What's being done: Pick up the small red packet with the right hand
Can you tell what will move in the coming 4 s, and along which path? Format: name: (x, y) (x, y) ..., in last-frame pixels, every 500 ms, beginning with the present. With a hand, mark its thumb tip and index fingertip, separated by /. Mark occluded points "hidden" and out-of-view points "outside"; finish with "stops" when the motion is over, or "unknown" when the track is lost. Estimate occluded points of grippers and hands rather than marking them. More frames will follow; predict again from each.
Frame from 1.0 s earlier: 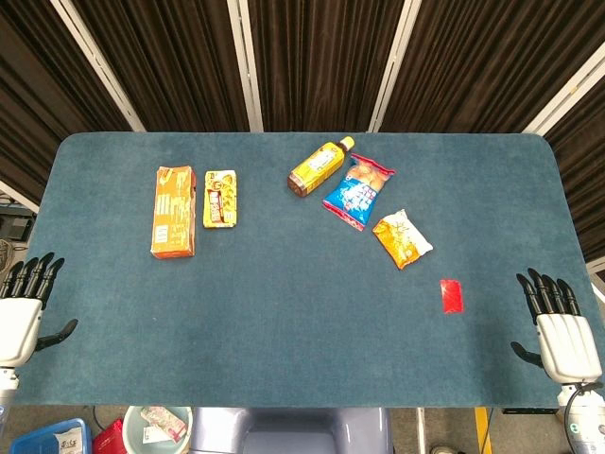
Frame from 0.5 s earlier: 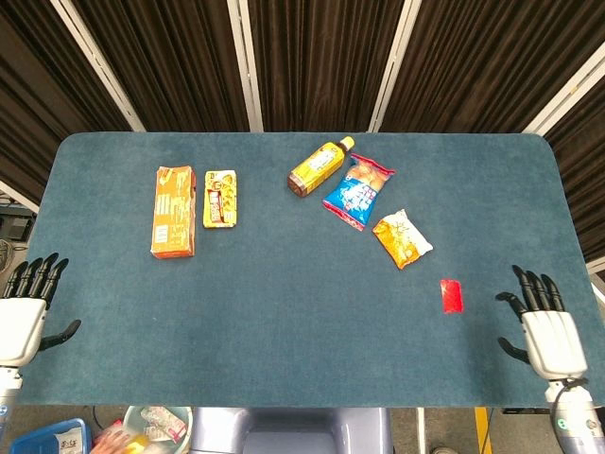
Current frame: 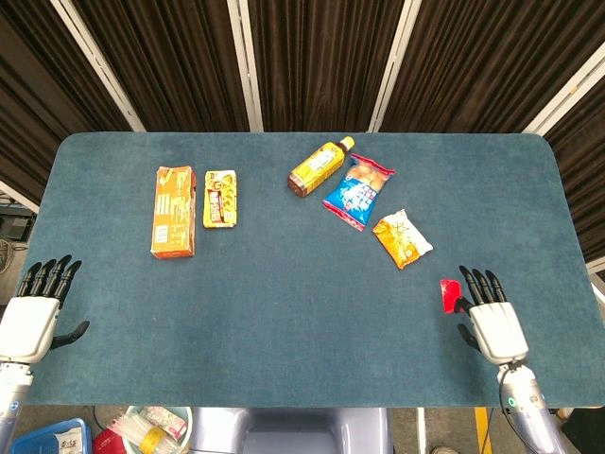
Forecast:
small red packet: (452, 296) (452, 296) (452, 296) (452, 296) (452, 296) (452, 296) (451, 293) (448, 259) (455, 253)
left hand: (88, 323)/(80, 262) (94, 318)/(87, 257) (95, 319)/(89, 259) (96, 317)/(90, 258) stops
right hand: (459, 325)/(456, 310) (452, 318)/(448, 303) (449, 317)/(445, 304) (450, 315)/(446, 303) (449, 312)/(444, 301) (447, 309)/(444, 302) (451, 304)/(447, 297) (450, 262)/(446, 256) (460, 256)/(458, 250)

